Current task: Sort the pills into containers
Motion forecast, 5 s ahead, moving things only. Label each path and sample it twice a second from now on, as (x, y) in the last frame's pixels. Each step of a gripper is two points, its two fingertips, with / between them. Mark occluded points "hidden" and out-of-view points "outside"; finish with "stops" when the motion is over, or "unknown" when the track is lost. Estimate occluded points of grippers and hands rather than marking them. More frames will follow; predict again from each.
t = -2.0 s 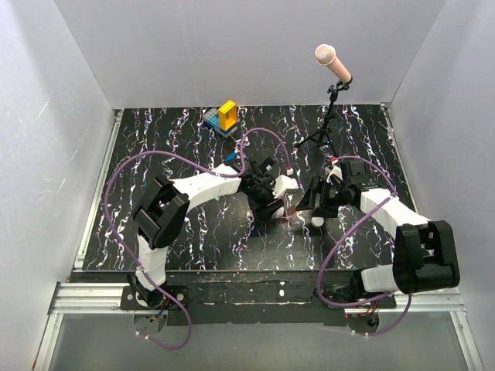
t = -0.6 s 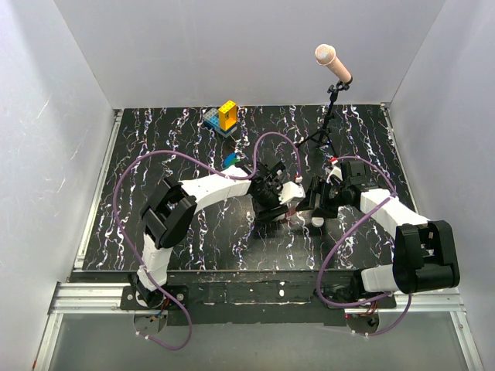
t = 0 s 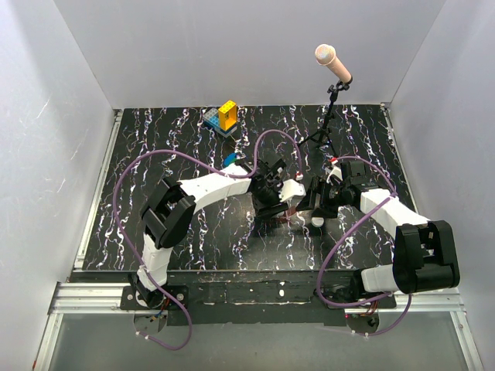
white pill bottle: (276, 205) (276, 205) (276, 205) (277, 205) (277, 205) (277, 205) (277, 206) (276, 207) (266, 201) (262, 193) (260, 187)
robot's left gripper: (265, 208)/(267, 220) (265, 206)/(267, 219) (266, 206)/(268, 218) (266, 207)/(267, 220) (265, 207)/(266, 220) (266, 204)/(267, 217) (267, 205)/(268, 218) (265, 205)/(266, 218) (261, 199)/(265, 213) (261, 187)/(268, 201) (266, 183)/(273, 195)

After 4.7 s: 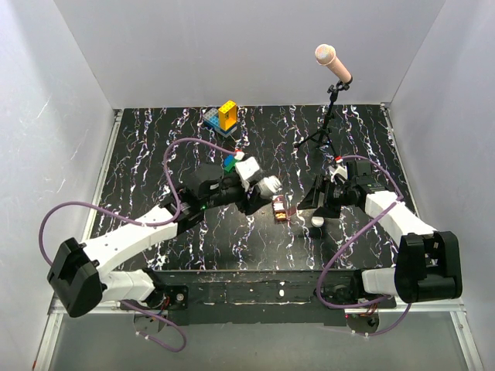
white pill bottle: (262, 190) (259, 185) (254, 185) (250, 189) (249, 195) (247, 198) (247, 199) (247, 199) (246, 199) stops
white bottle cap: (317, 221) (317, 221) (317, 221) (317, 221) (317, 221) (317, 221) (317, 221) (317, 221) (318, 221) (318, 216) (314, 199)
robot's left gripper: (264, 186)/(271, 199) (265, 182)/(272, 195) (259, 181)/(262, 195) (259, 187)/(261, 200) (257, 193)/(259, 206) (254, 196)/(257, 209) (254, 198)/(257, 211) (253, 198)/(257, 211) stops
robot's right gripper: (298, 207)/(312, 213) (299, 206)/(314, 213) (301, 206)/(317, 213) (305, 204)/(323, 211) (315, 204)/(337, 211) (309, 205)/(331, 210) (308, 214)/(327, 217) (311, 219)/(327, 221) (313, 220)/(324, 222) (314, 220)/(324, 221) (308, 194)/(318, 195)

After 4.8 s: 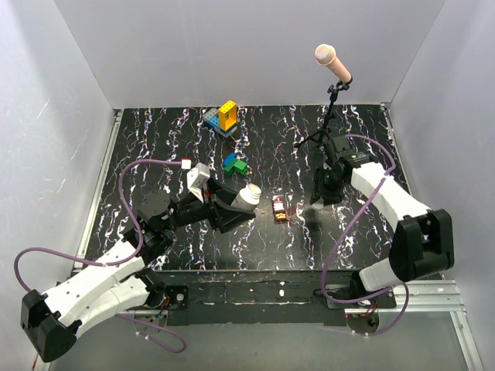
white pill bottle: (245, 200) (243, 206) (245, 211) (247, 216) (247, 220) (248, 223) (248, 226) (249, 228) (250, 228) (250, 224) (244, 210)
white bottle cap: (317, 203) (307, 191) (297, 194) (286, 197) (272, 205) (263, 213) (262, 218) (262, 221) (262, 222) (261, 218) (254, 202)
robot's left gripper: (251, 200)/(255, 212) (249, 205)/(252, 218) (251, 210)/(253, 223) (254, 216)/(255, 229) (254, 221)/(254, 235) (255, 223)/(255, 237) (257, 228)/(256, 241) (258, 230)/(257, 242) (257, 229)/(258, 241) (258, 226)/(259, 238) (251, 210)/(254, 223)
robot's right gripper: (312, 203)/(322, 204) (301, 188)/(310, 189) (293, 188)/(299, 187) (283, 199)/(286, 196) (268, 209)/(267, 205) (262, 215)/(262, 210) (262, 221)/(263, 216) (261, 223)/(263, 218) (260, 222)/(263, 217) (255, 215)/(265, 202) (264, 198)/(277, 184)

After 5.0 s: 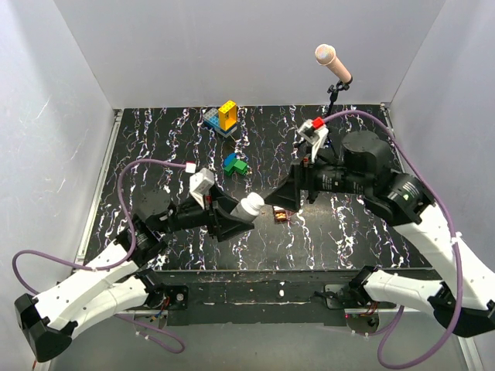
white pill bottle: (244, 210) (247, 200) (248, 192) (249, 191) (250, 191) (255, 184) (260, 175) (260, 172) (256, 179) (254, 194) (256, 204)
white bottle cap: (254, 202) (254, 190) (255, 181) (255, 180) (257, 180) (261, 173) (266, 163) (266, 160) (263, 167) (261, 181) (264, 192)
robot's left gripper: (251, 210)/(255, 223) (254, 194)/(256, 207) (259, 192)/(260, 206) (260, 192)/(261, 205) (261, 191)/(261, 205) (265, 184)/(268, 197) (265, 170)/(274, 180) (264, 171)/(275, 181) (256, 170)/(267, 180) (257, 191)/(262, 204) (269, 205)/(268, 220)
robot's right gripper: (264, 198)/(277, 184) (260, 191)/(265, 173) (253, 186)/(253, 167) (251, 184)/(251, 171) (251, 184)/(251, 175) (256, 177)/(258, 169) (259, 160)/(267, 157) (260, 161)/(270, 160) (264, 171)/(280, 162) (262, 186)/(266, 169) (265, 203)/(257, 181)

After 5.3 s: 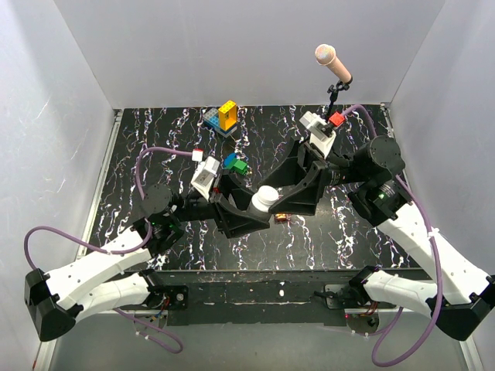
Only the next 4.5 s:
white pill bottle: (260, 206) (259, 207) (261, 206) (261, 201) (264, 182) (269, 171) (272, 169) (265, 170) (258, 184) (265, 202)
white bottle cap: (268, 195) (267, 196) (268, 194) (269, 189) (271, 169) (275, 159) (277, 157) (271, 157) (263, 171) (272, 191)
robot's left gripper: (272, 206)/(270, 222) (272, 207)/(269, 223) (272, 206)/(271, 221) (272, 200)/(272, 215) (270, 178)/(277, 190) (272, 167)/(282, 177) (272, 166)/(284, 176) (266, 164)/(278, 173) (259, 183)/(267, 196) (275, 202)/(277, 217)
robot's right gripper: (268, 207)/(257, 186) (267, 203)/(260, 190) (265, 200)/(261, 189) (265, 195)/(264, 185) (265, 172)/(269, 165) (269, 159)/(277, 156) (272, 158)/(281, 157) (273, 169)/(290, 165) (273, 186)/(279, 174) (275, 202)/(268, 181)

